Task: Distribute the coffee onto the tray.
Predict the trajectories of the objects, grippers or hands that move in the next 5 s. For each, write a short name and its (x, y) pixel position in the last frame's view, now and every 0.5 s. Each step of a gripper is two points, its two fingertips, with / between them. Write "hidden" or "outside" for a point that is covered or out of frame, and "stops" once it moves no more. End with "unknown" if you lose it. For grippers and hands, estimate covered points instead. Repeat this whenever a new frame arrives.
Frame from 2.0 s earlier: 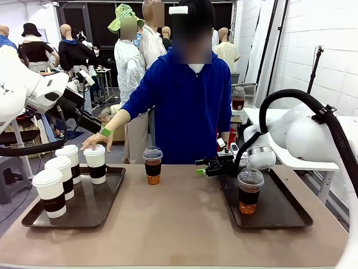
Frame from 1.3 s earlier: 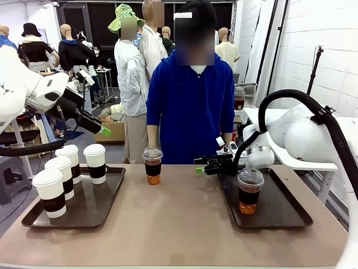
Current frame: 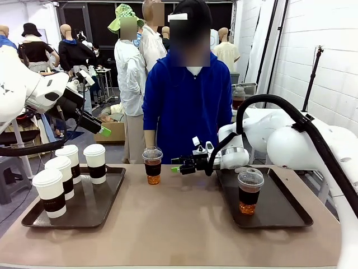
clear plastic cup of iced coffee: (153, 165) (153, 165) (153, 165) (153, 165) (152, 165) (150, 166) (149, 166) (148, 165) (150, 155) (174, 136) (202, 139)
robot's right gripper: (171, 162)/(171, 170) (165, 163)/(165, 171) (160, 165)/(159, 172) (158, 165)/(157, 172) (154, 166)/(153, 173) (150, 166)/(149, 173) (146, 166)/(146, 173) (145, 167)/(144, 171) (147, 155)/(147, 160) (171, 137)/(172, 141) (196, 140)/(198, 144)

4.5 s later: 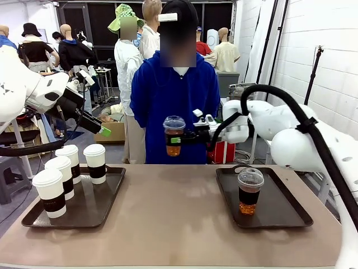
clear plastic cup of iced coffee: (174, 136) (202, 139) (203, 141) (211, 143) (228, 147) (233, 155) (234, 159) (234, 163) stops
robot's right gripper: (171, 137)/(172, 141) (196, 140)/(198, 144) (198, 144)/(200, 147) (204, 145)/(206, 148) (223, 148)/(225, 152) (228, 155)/(230, 160) (229, 160)/(231, 165) (229, 164)/(231, 169) (228, 166)/(231, 171) stops

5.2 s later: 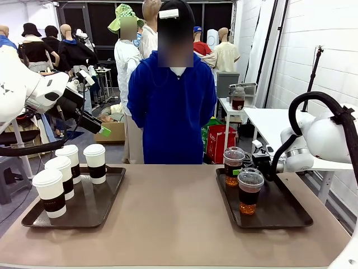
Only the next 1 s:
robot's right gripper: (230, 166)/(233, 172) (236, 165)/(238, 172) (245, 167)/(248, 172)

